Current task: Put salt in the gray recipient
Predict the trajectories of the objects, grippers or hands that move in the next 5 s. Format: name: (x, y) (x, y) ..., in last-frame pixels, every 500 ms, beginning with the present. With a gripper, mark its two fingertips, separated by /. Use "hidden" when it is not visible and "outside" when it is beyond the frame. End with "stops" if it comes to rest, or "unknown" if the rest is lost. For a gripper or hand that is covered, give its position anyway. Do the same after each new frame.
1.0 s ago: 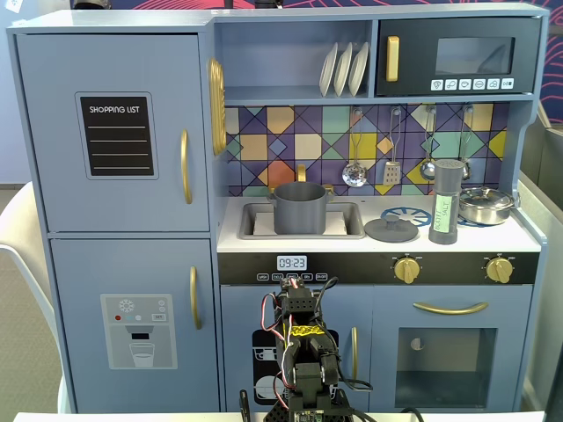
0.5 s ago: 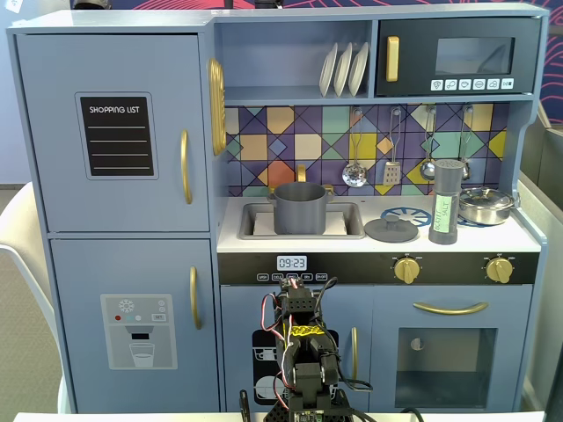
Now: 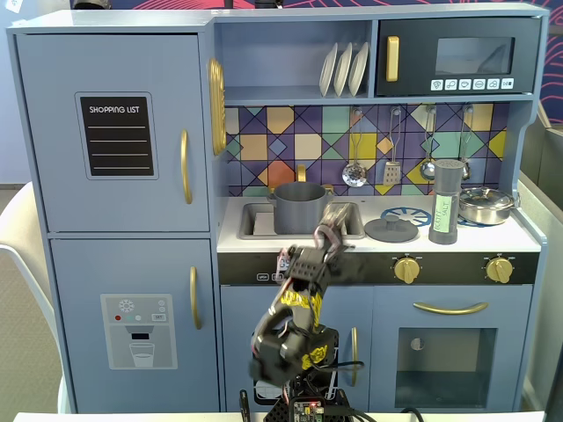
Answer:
gray salt shaker with green label: (446, 201) (446, 201) (446, 201) (420, 181) (394, 160) (362, 146) (321, 142) (280, 137) (285, 143) (284, 142) (399, 142)
black robot gripper: (354, 264)/(362, 264) (424, 214)/(430, 215) (433, 202)/(460, 203) (406, 176)/(432, 186) (379, 150)/(405, 169) (352, 135)/(368, 157) (323, 136)/(318, 154) (295, 136)/(267, 150) (303, 140)/(272, 153) (297, 136)/(274, 156) (384, 135)/(410, 149)

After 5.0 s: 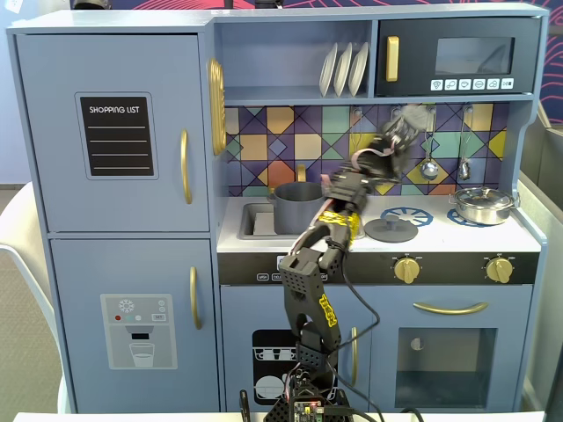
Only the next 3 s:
gray salt shaker with green label: (399, 142) (421, 166) (442, 190) (444, 199) stops
black robot gripper: (384, 135)/(410, 149) (406, 159)/(435, 167) (428, 183)/(460, 186) (431, 191)/(463, 193) (432, 199)/(467, 201) (351, 244)/(368, 245) (302, 284)/(308, 284)

